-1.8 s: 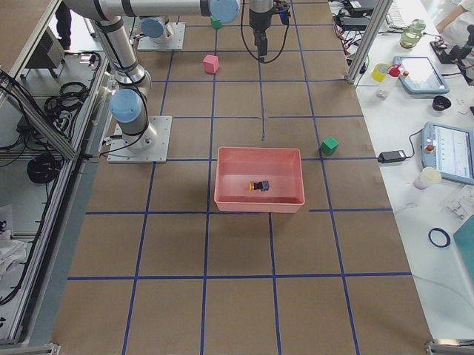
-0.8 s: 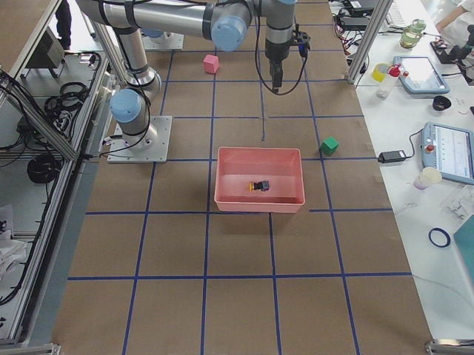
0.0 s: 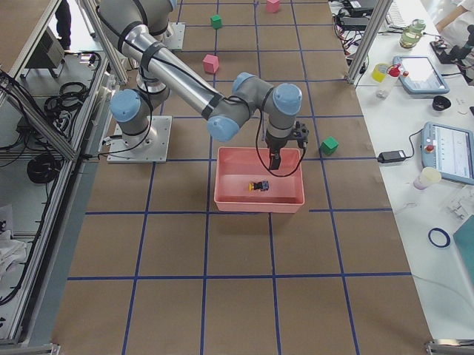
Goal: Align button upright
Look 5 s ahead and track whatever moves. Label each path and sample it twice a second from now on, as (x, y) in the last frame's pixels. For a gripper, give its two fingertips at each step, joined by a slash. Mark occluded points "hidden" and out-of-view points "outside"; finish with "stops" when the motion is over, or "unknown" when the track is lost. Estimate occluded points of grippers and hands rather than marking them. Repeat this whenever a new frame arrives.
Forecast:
yellow-capped black push button: (259, 186) (259, 186) (259, 186) (259, 186) (259, 186) (259, 186) (259, 186) (260, 186) (263, 180) (267, 169) (272, 158)
robot's right gripper: (271, 148)/(272, 169) (263, 166)/(263, 185) (259, 169)/(260, 189) (259, 170)/(260, 189) (260, 173)/(263, 192) (263, 177)/(265, 196) (262, 178)/(265, 197) (261, 179)/(264, 197) (261, 185)/(262, 195) (260, 184)/(261, 193) (267, 168)/(269, 177)

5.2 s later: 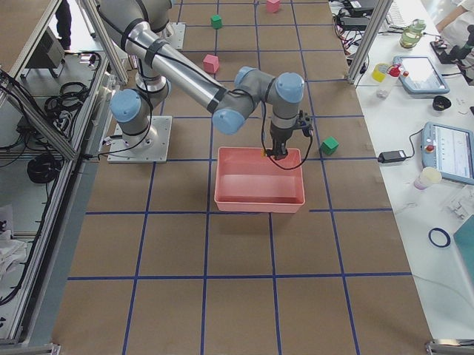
yellow-capped black push button: (274, 153) (276, 106) (270, 76) (264, 70) (261, 74) stops
robot's left gripper: outside outside outside outside outside outside outside outside outside/(232, 4) (232, 7)/(233, 17) (233, 28)/(232, 38)
robot's right gripper: (276, 150)/(278, 159) (281, 98)/(283, 105) (273, 70)/(274, 76) (265, 69)/(267, 75) (263, 72)/(265, 78) (261, 74)/(263, 79) (262, 68)/(264, 79) (267, 58)/(270, 72) (257, 54)/(261, 69) (251, 41)/(255, 55) (260, 32)/(263, 46)

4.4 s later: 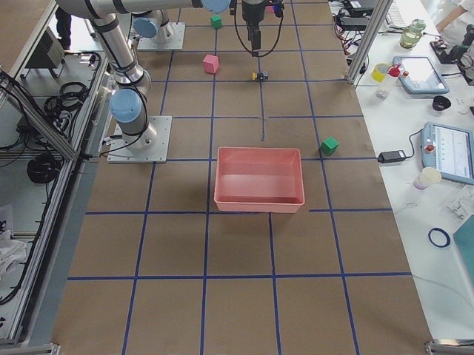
robot's left gripper: (231, 4)/(232, 14) (233, 25)/(233, 35) (236, 39)/(235, 49) (238, 49)/(235, 59) (238, 56)/(236, 65) (242, 60)/(242, 70) (247, 64)/(249, 74) (252, 68)/(253, 77) (254, 72)/(256, 80) (256, 73)/(257, 81) (256, 77)/(256, 80)
robot's right gripper: (251, 43)/(255, 58) (258, 33)/(262, 47) (263, 36)/(266, 50) (262, 38)/(265, 53) stops

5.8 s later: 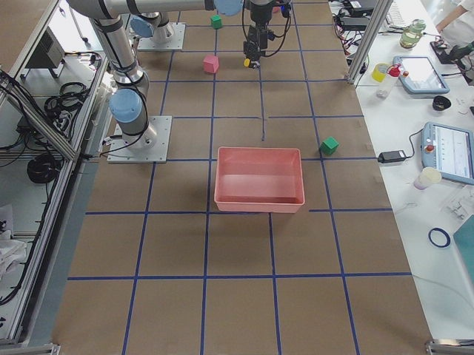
robot's left gripper: (247, 66)/(250, 68) (244, 66)/(249, 67) (248, 60)/(254, 60) (249, 61)/(255, 61) (246, 65)/(252, 65) (246, 68)/(252, 68) (246, 69)/(252, 70) (245, 70)/(252, 71) (242, 65)/(259, 67) (249, 57)/(266, 58) (263, 34)/(281, 33)

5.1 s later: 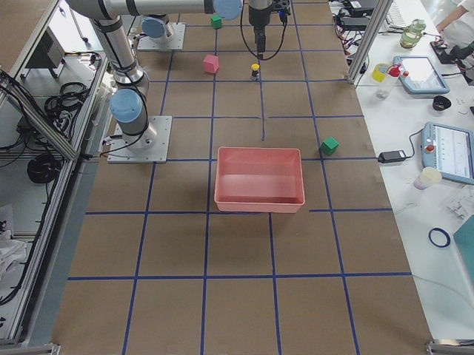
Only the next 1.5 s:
robot's left gripper: (265, 29)/(282, 28) (265, 9)/(275, 12) outside outside

